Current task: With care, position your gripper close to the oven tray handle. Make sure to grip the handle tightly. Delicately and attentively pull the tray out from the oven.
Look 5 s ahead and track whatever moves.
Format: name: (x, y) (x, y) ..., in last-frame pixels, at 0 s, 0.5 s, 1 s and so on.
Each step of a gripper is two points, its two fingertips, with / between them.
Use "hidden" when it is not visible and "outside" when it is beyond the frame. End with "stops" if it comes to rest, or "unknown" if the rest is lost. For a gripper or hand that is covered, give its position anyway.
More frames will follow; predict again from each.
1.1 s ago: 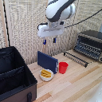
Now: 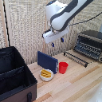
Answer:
gripper: (62, 42)/(54, 46) (66, 40)/(58, 45) (71, 40)/(64, 46) (74, 42)/(69, 49) (78, 43)/(73, 49) (83, 43)/(78, 49) (86, 43)/(81, 49) (89, 44)/(85, 50) (90, 46)/(86, 51) (89, 46)/(88, 47) (88, 46)/(88, 47)

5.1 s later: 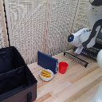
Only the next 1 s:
dark metal oven tray: (94, 46) (91, 47) (87, 48)
gripper: (88, 46)/(87, 47) (82, 48)/(82, 48) (76, 49)/(76, 50)

